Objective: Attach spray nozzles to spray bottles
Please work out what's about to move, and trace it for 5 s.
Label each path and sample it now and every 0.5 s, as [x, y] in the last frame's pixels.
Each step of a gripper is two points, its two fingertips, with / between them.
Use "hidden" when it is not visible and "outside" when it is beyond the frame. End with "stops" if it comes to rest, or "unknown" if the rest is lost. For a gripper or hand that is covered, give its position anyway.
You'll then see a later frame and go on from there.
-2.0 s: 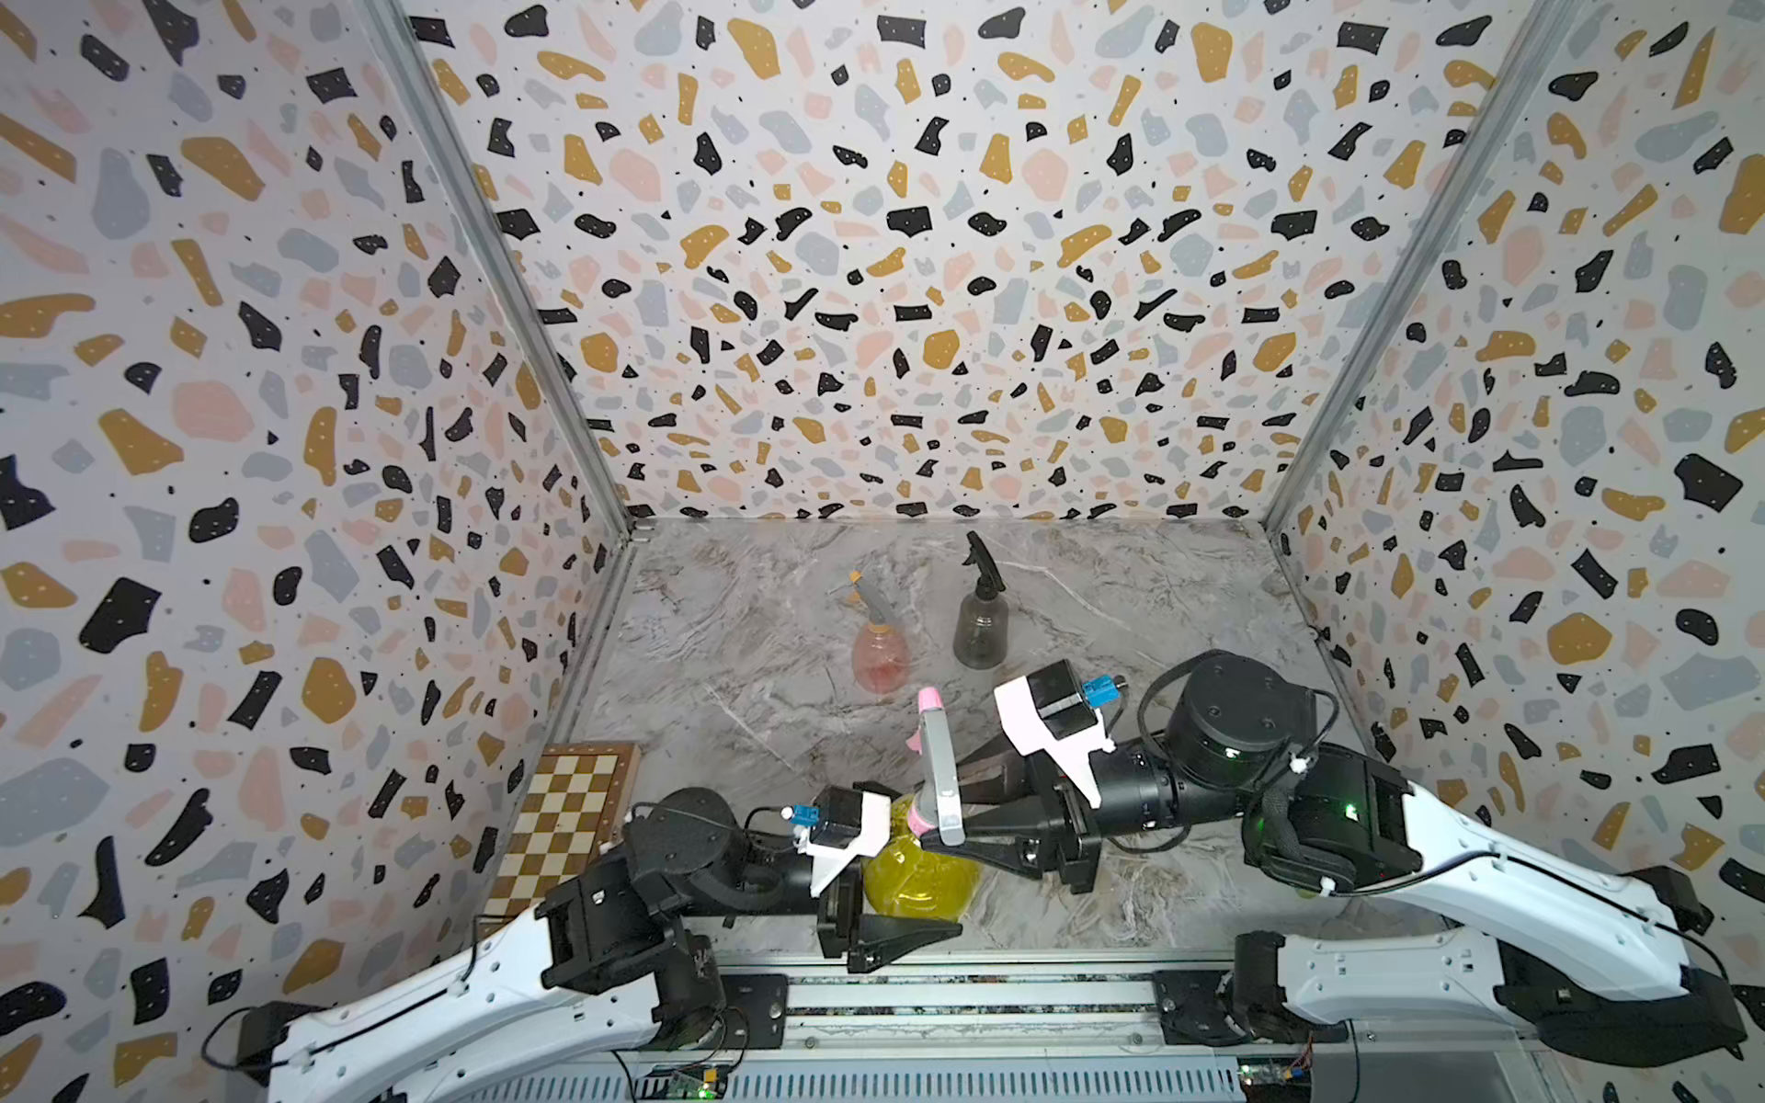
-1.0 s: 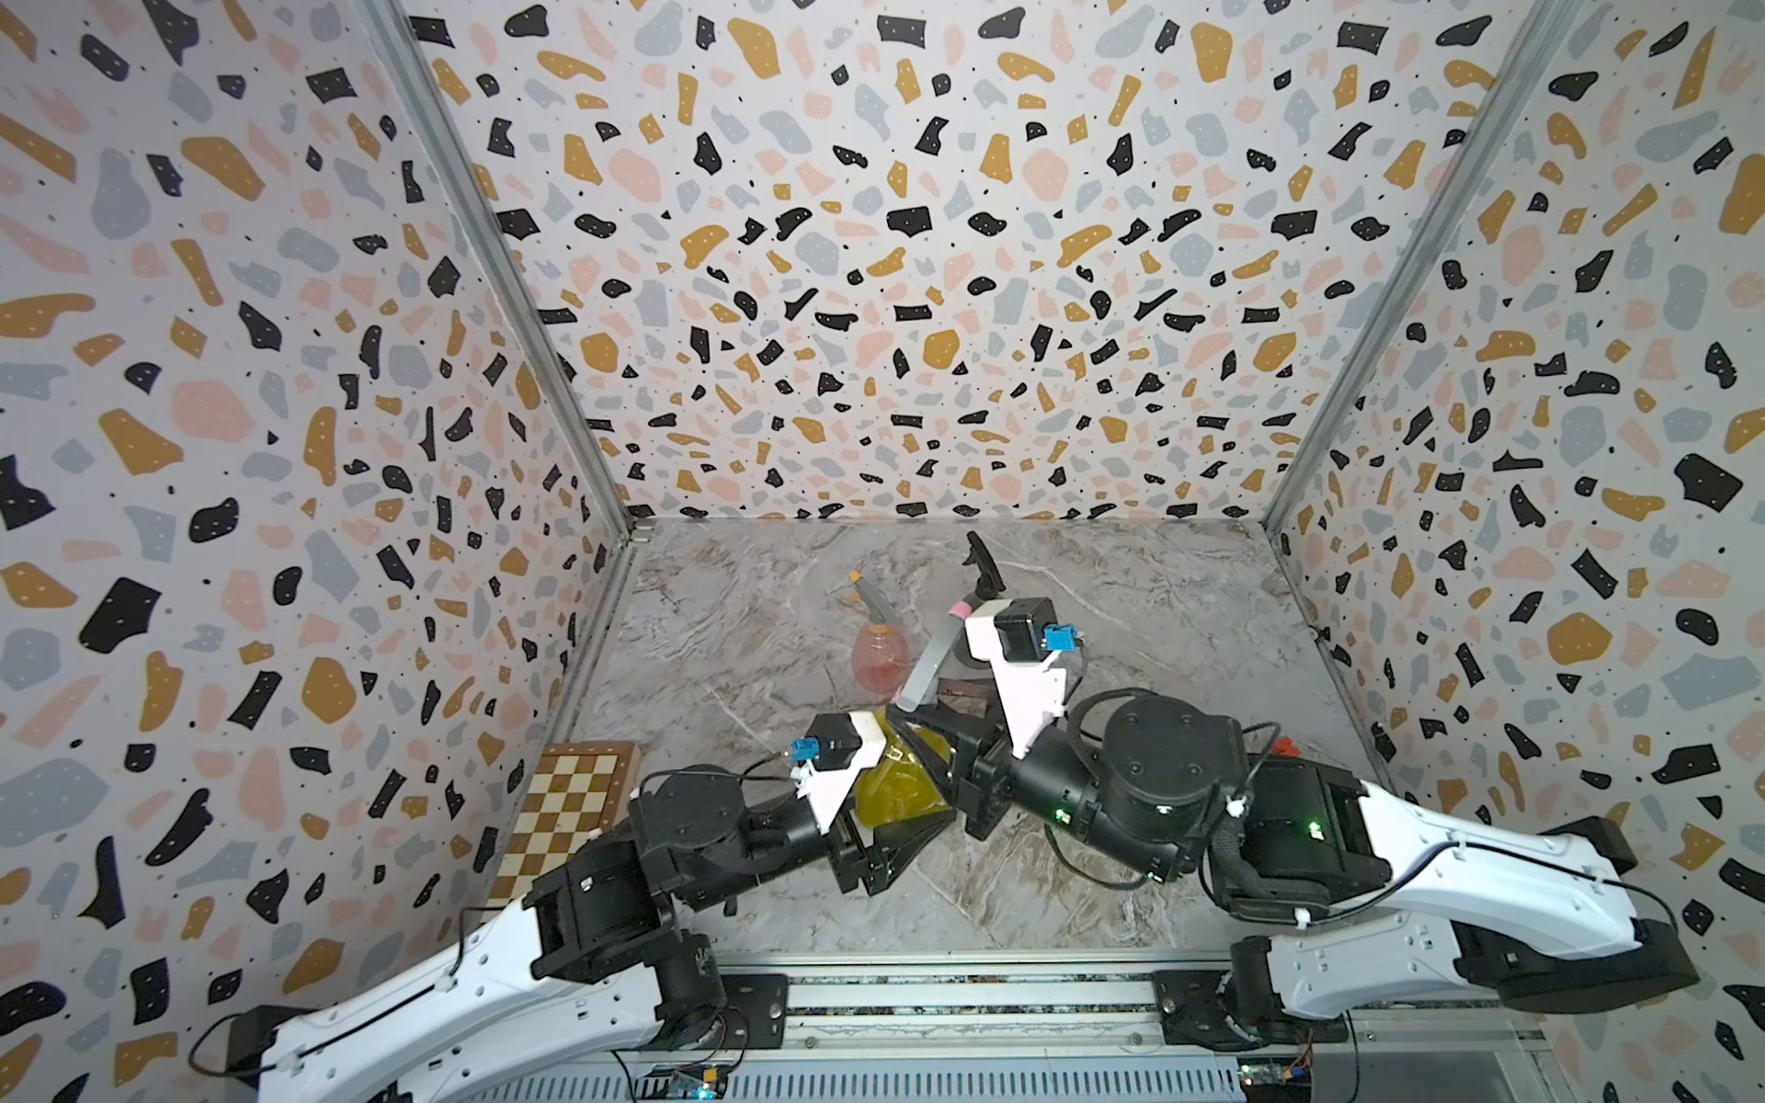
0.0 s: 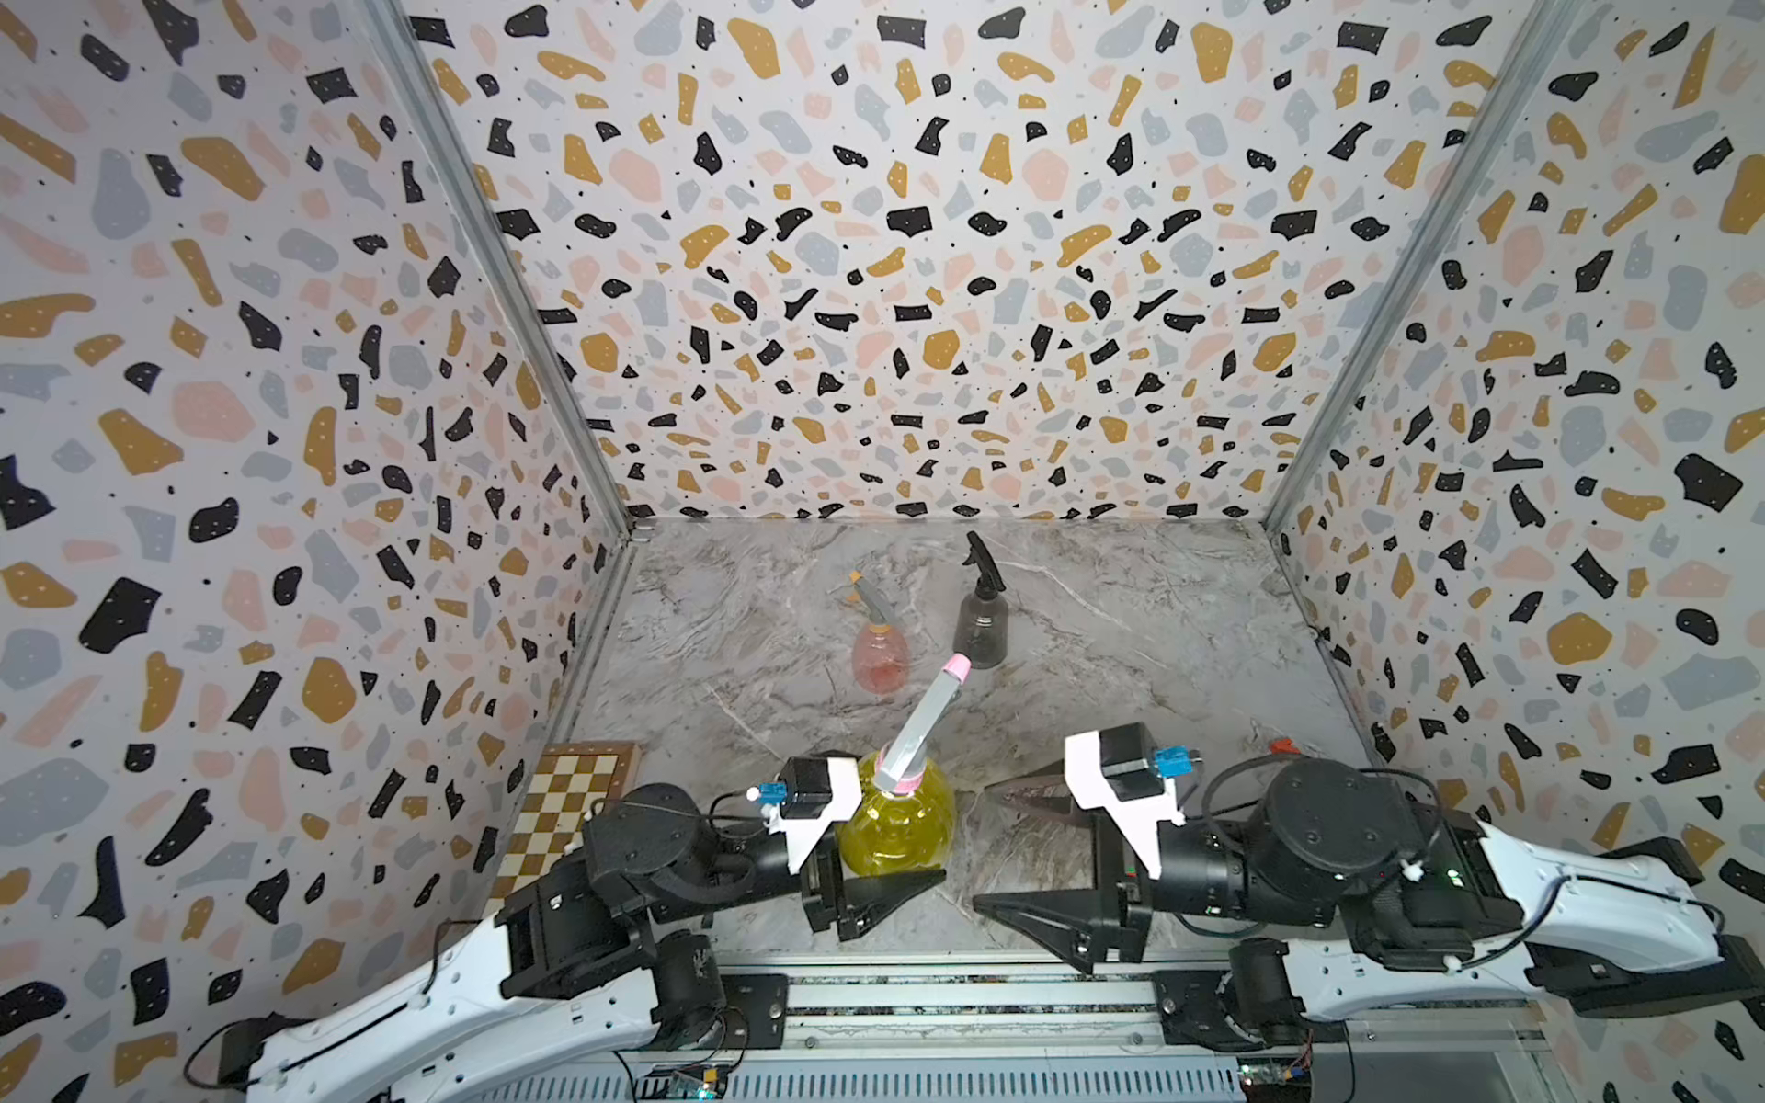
yellow spray bottle: [896, 819] [905, 862] [907, 862] [910, 836] [907, 830] [910, 871] [918, 896] [922, 884] [924, 880] [925, 874] [915, 844]
grey and pink spray nozzle: [921, 725] [942, 777] [947, 783] [954, 769] [940, 783] [929, 830] [946, 847] [953, 840] [957, 835] [955, 826] [945, 790]
robot's left gripper: [925, 781]/[945, 872] [949, 832]/[948, 935] [948, 820]/[953, 919] [940, 794]/[955, 888] [941, 791]/[958, 882] [952, 833]/[951, 936] [966, 860]/[954, 963] [970, 854]/[961, 955] [969, 846]/[963, 947] [969, 844]/[964, 944] [948, 813]/[957, 908]
robot's right gripper: [977, 890]/[986, 794] [971, 871]/[984, 757] [969, 863]/[977, 753] [968, 908]/[974, 794] [929, 1039]/[918, 901] [1010, 903]/[1008, 798] [959, 889]/[947, 796] [946, 877]/[934, 806] [948, 870]/[938, 808] [947, 849]/[941, 808] [925, 814]/[928, 777]

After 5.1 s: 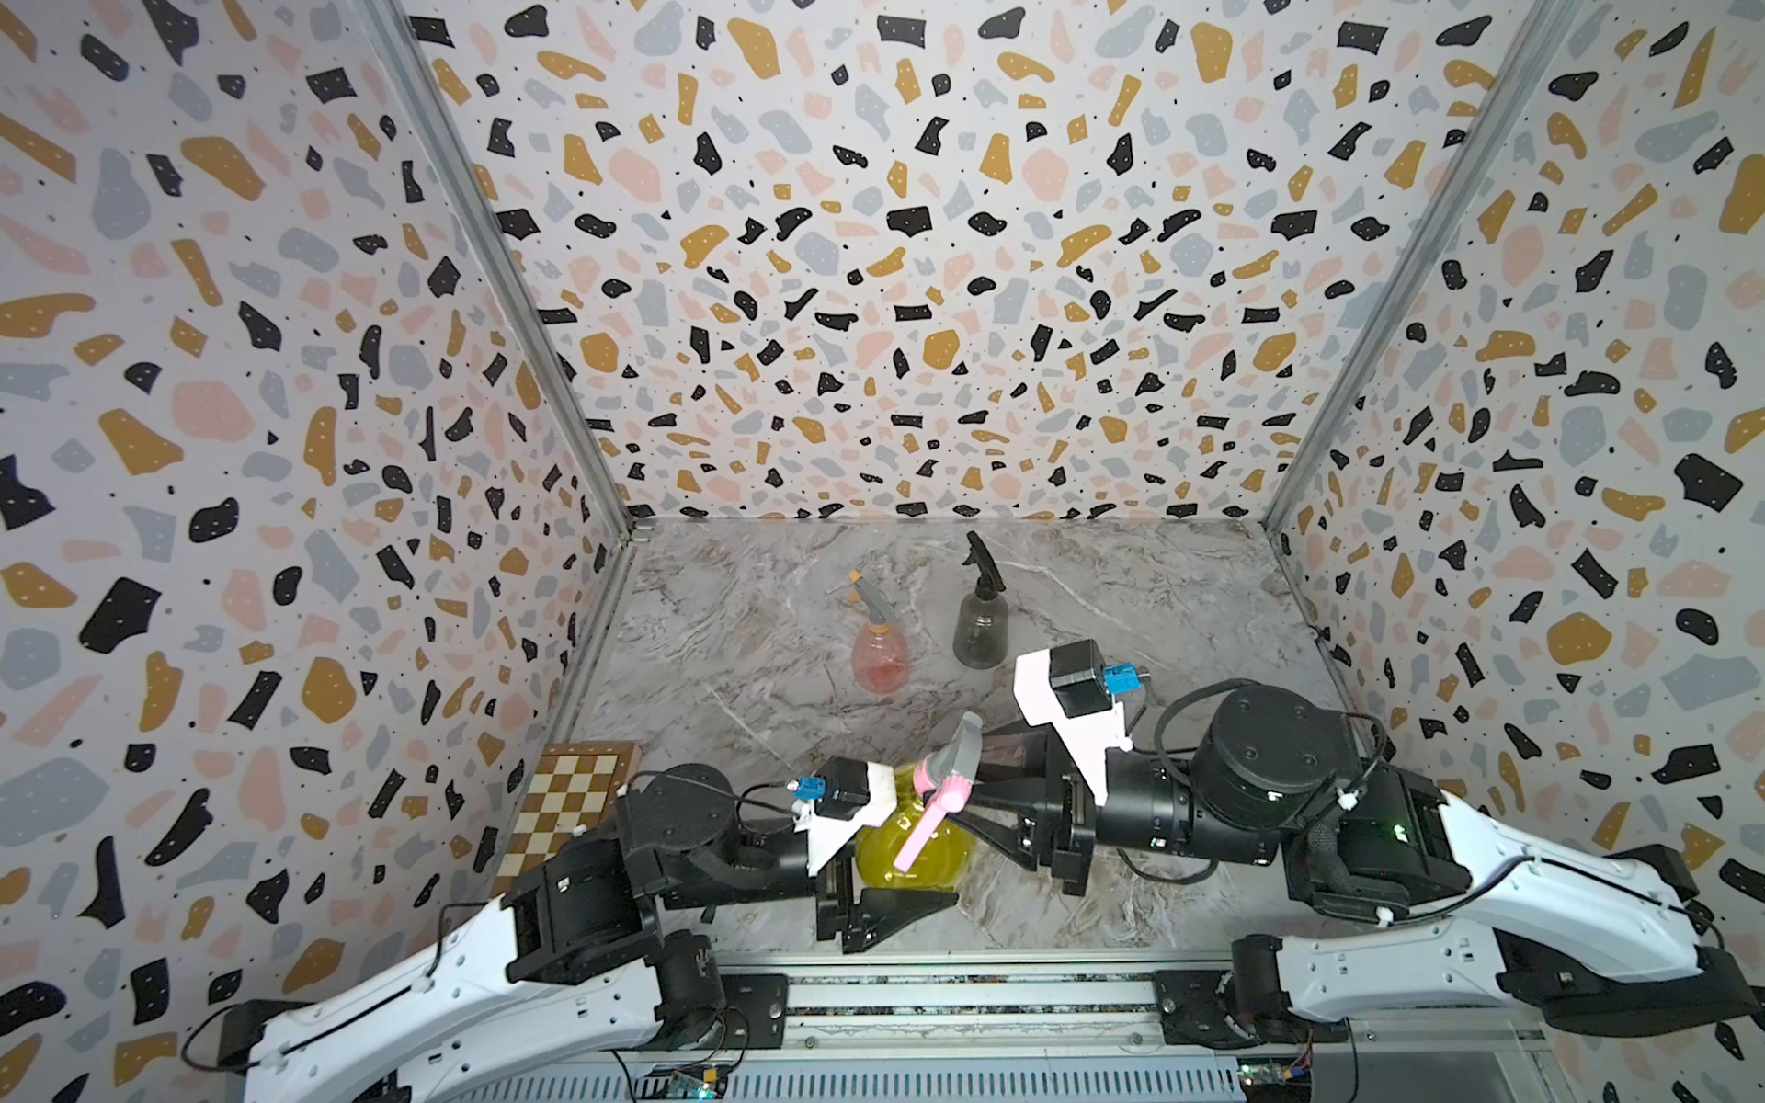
yellow spray bottle: [913, 838] [905, 786] [903, 770] [911, 797] [925, 875] [932, 904] [933, 899] [932, 876] [932, 847] [967, 796] [995, 751]
grey and pink spray nozzle: [943, 783] [933, 730] [921, 716] [924, 746] [948, 822] [960, 849] [960, 827] [954, 794] [949, 767] [978, 722] [1000, 683]
robot's left gripper: [942, 800]/[957, 892] [919, 741]/[958, 814] [914, 743]/[955, 811] [909, 731]/[952, 802] [955, 843]/[955, 941] [969, 880]/[958, 977] [970, 874]/[961, 970] [964, 836]/[967, 951] [941, 804]/[967, 903] [907, 769]/[953, 850] [843, 748]/[895, 824]
robot's right gripper: [918, 803]/[925, 769] [892, 720]/[913, 703] [912, 722]/[932, 705] [940, 831]/[969, 767] [1071, 857]/[1069, 743] [964, 890]/[965, 784] [954, 841]/[955, 815] [940, 802]/[944, 786] [942, 766]/[949, 752] [979, 691]/[988, 683] [987, 685]/[996, 681]

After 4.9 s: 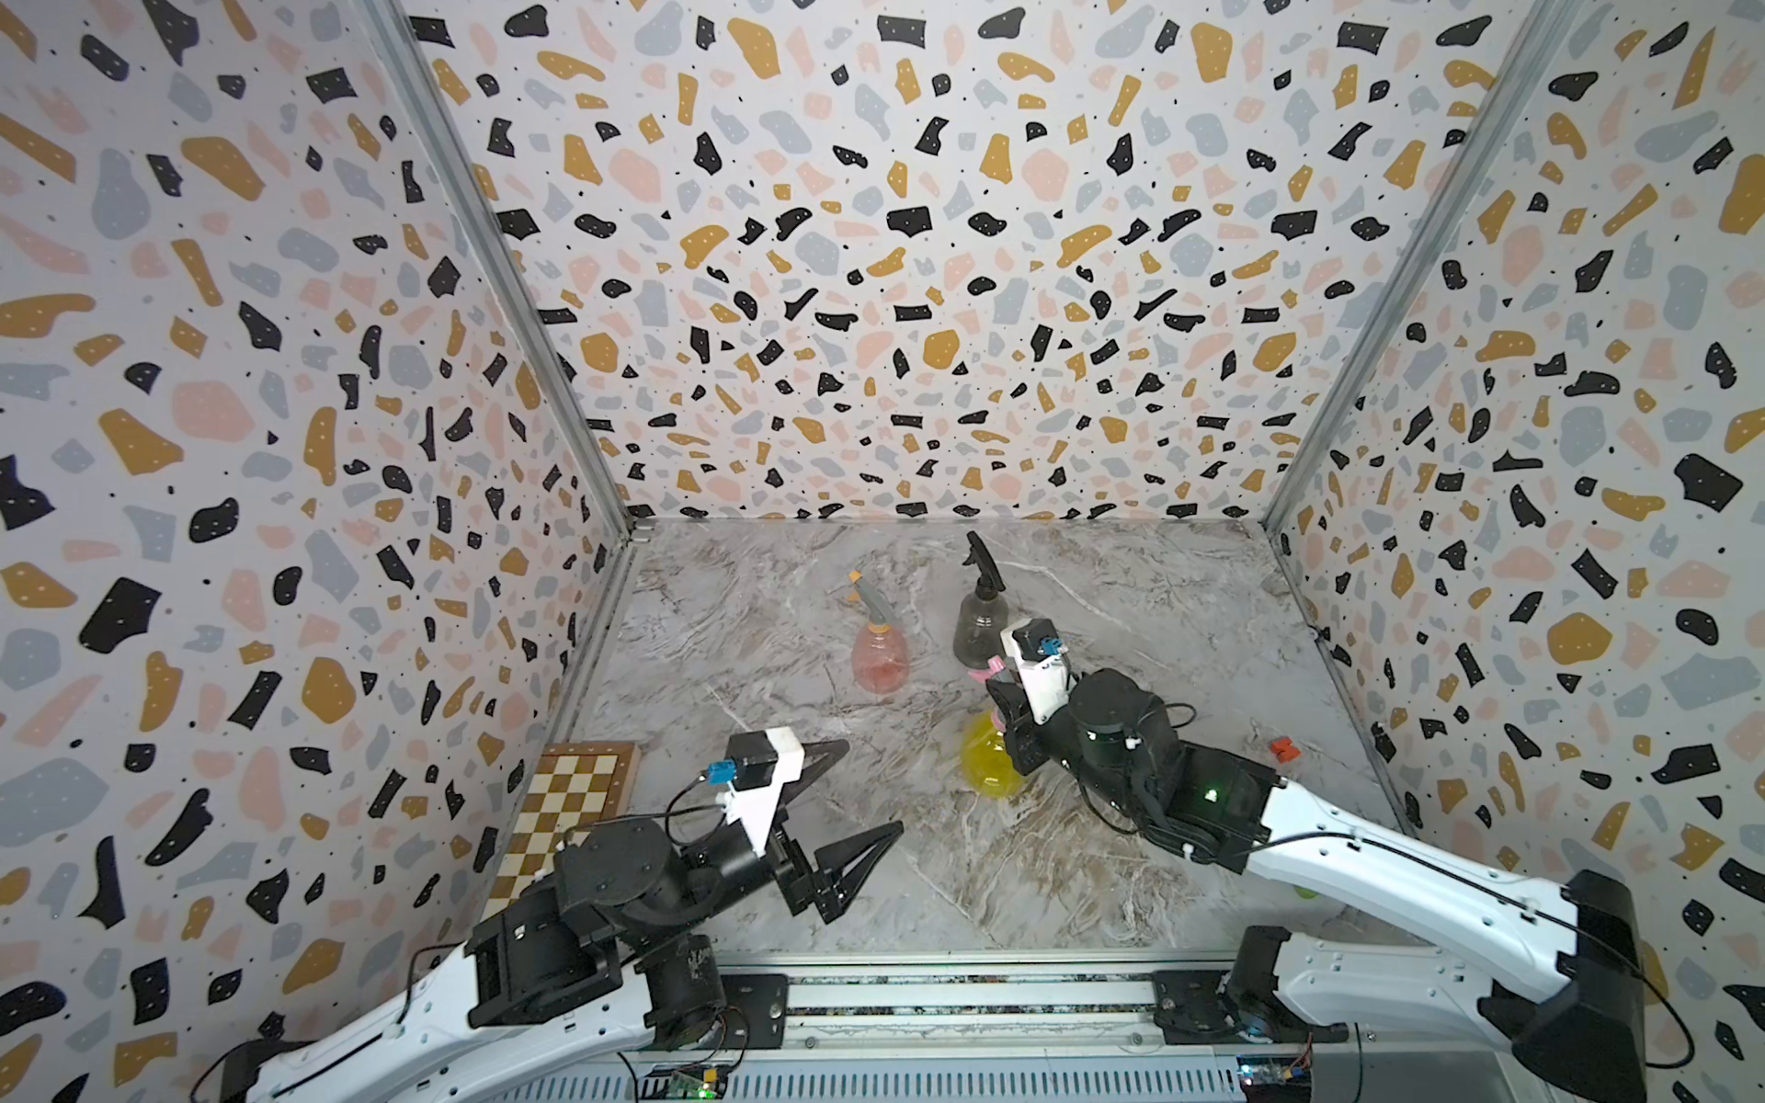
robot's left gripper: [851, 748]/[903, 824] [837, 747]/[889, 822] [838, 749]/[891, 823] [827, 729]/[892, 792] [699, 637]/[785, 631] [670, 691]/[742, 679] [659, 692]/[731, 679] [672, 688]/[742, 678] stops
robot's right gripper: [988, 681]/[997, 675] [985, 666]/[993, 662] [963, 666]/[990, 657] [985, 631]/[1037, 616] [1056, 632]/[1127, 629] [1088, 624]/[1160, 634] [1099, 620]/[1169, 636] [1105, 625]/[1166, 643] [1129, 617]/[1199, 635] [1175, 649]/[1248, 665] [1169, 665]/[1236, 673]

